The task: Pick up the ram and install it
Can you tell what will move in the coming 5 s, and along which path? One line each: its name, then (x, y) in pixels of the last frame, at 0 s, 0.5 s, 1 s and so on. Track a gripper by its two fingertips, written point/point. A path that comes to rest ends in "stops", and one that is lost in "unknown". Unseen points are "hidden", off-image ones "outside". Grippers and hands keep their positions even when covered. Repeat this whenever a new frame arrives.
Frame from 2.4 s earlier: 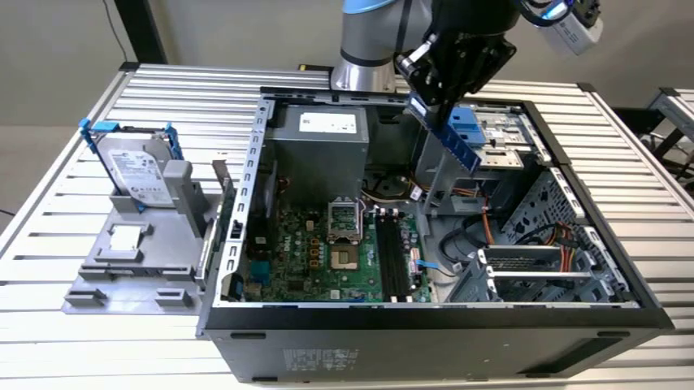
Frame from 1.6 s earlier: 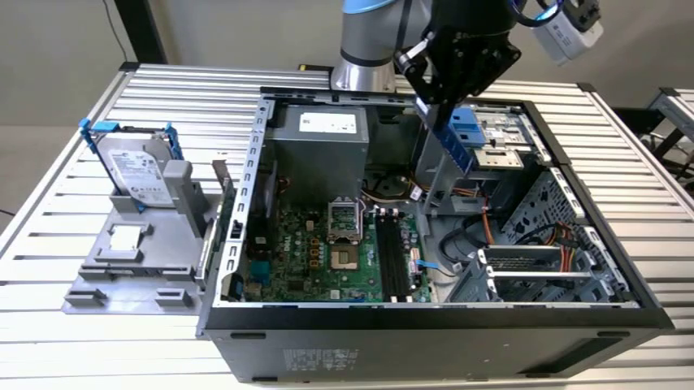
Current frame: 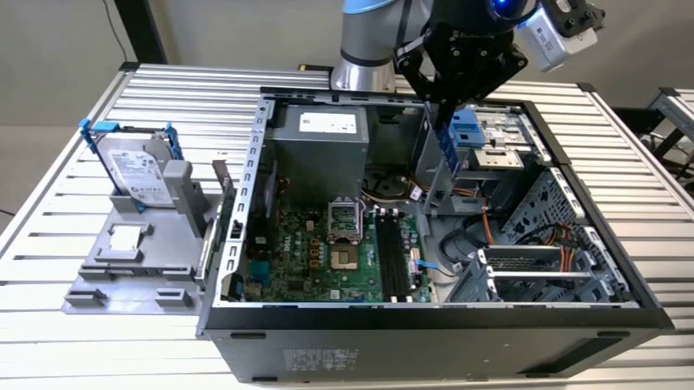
blue RAM stick: (441, 138) (441, 138) (441, 138) (442, 141) (443, 145) (444, 148) (444, 153) (445, 157) (444, 158) (444, 160) (441, 164)
gripper: (438, 125)/(438, 125) (439, 126)/(439, 126) (439, 126)/(439, 126) (439, 127)/(439, 127) (439, 131)/(439, 131) (440, 138)/(440, 138) (440, 143)/(440, 143) (440, 144)/(440, 144) (440, 145)/(440, 145) (439, 147)/(439, 147) (438, 150)/(438, 150)

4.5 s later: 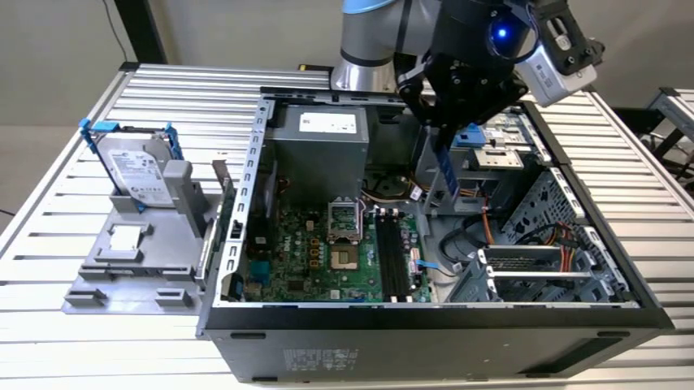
blue RAM stick: (444, 160) (441, 164) (441, 167) (439, 171) (438, 175) (436, 180) (435, 182) (433, 186) (432, 189) (430, 193) (430, 196)
gripper: (439, 147)/(439, 147) (438, 150)/(438, 150) (437, 152)/(437, 152) (436, 156)/(436, 156) (434, 159)/(434, 159) (432, 163)/(432, 163) (432, 165)/(432, 165) (430, 168)/(430, 168) (429, 171)/(429, 171) (428, 174)/(428, 174) (427, 176)/(427, 176)

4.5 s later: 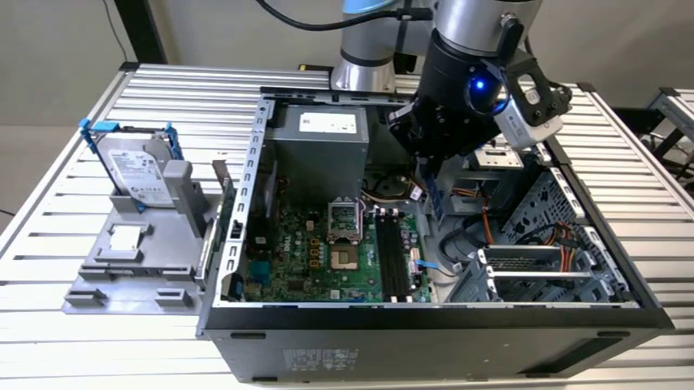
blue RAM stick: (430, 193) (430, 196) (429, 200) (427, 203) (426, 206) (424, 209) (423, 212) (421, 216) (420, 220) (418, 224) (416, 228)
gripper: (428, 174)/(428, 174) (427, 176)/(427, 176) (426, 179)/(426, 179) (425, 181)/(425, 181) (424, 184)/(424, 184) (423, 186)/(423, 186) (421, 191)/(421, 191) (420, 195)/(420, 195) (419, 200)/(419, 200) (417, 204)/(417, 204) (416, 209)/(416, 209)

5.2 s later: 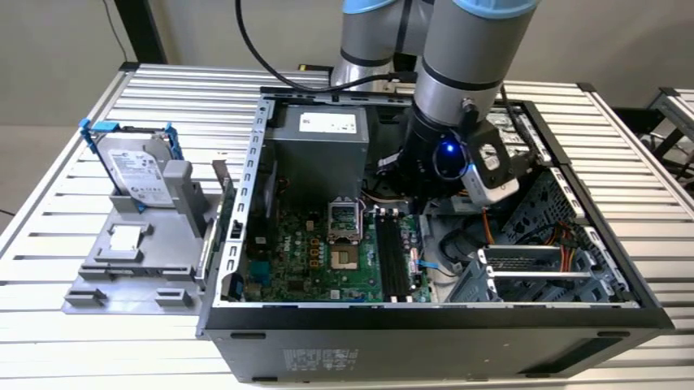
blue RAM stick: (415, 230) (414, 234) (412, 239) (410, 242) (409, 246) (408, 248) (407, 250) stops
gripper: (415, 210)/(415, 210) (413, 216)/(413, 216) (412, 223)/(412, 223) (410, 227)/(410, 227) (408, 231)/(408, 231) (408, 235)/(408, 235) (408, 237)/(408, 237) stops

